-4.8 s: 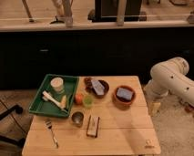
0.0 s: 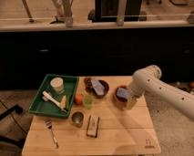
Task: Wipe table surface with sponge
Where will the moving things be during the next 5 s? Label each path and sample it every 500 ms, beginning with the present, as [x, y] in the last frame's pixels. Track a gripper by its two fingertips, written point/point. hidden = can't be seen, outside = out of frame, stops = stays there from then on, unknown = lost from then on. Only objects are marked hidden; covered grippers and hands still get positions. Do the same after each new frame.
robot's right gripper: [127, 108]/[126, 89] [126, 109]/[125, 91] [126, 111]/[125, 93] [126, 111]/[125, 93] [126, 107]/[126, 89] [124, 104]/[124, 87] [122, 101]/[123, 86] [121, 100]/[122, 84] [121, 100]/[122, 84] [122, 100]/[123, 86] [123, 96]/[124, 91]

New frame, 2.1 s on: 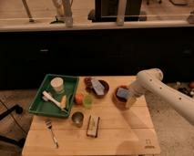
robot's right gripper: [126, 106]/[126, 89] [123, 103]/[124, 86] [122, 101]/[123, 85] [121, 100]/[122, 84] [121, 100]/[122, 84] [122, 99]/[124, 87] [124, 95]/[124, 92] [124, 94]/[124, 93] [124, 95]/[124, 93] [124, 95]/[124, 94] [123, 97]/[123, 93]

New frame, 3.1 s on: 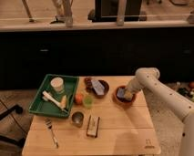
blue sponge: [125, 95] [124, 95] [124, 96] [124, 97] [124, 98] [124, 98] [124, 99] [124, 100] [124, 101] stops
orange bowl: [125, 96] [125, 97] [125, 97] [125, 98] [124, 99] [124, 99] [124, 100] [124, 101] [124, 101] stops
robot's right gripper: [124, 94]/[124, 92] [124, 94]/[124, 93] [124, 95]/[124, 93] [124, 95]/[124, 94] [123, 97]/[123, 92] [122, 97]/[122, 94] [122, 100]/[122, 91] [122, 98]/[122, 95] [122, 98]/[122, 96] [122, 99]/[122, 97] [122, 100]/[122, 98]

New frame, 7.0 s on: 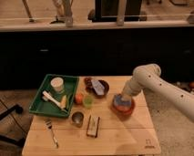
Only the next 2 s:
blue sponge: [122, 101] [124, 113] [125, 122] [126, 127] [127, 128]
robot's right gripper: [121, 98]/[121, 96] [122, 108]/[121, 106] [123, 117]/[123, 115] [125, 122]/[125, 120] [127, 124]/[127, 121]

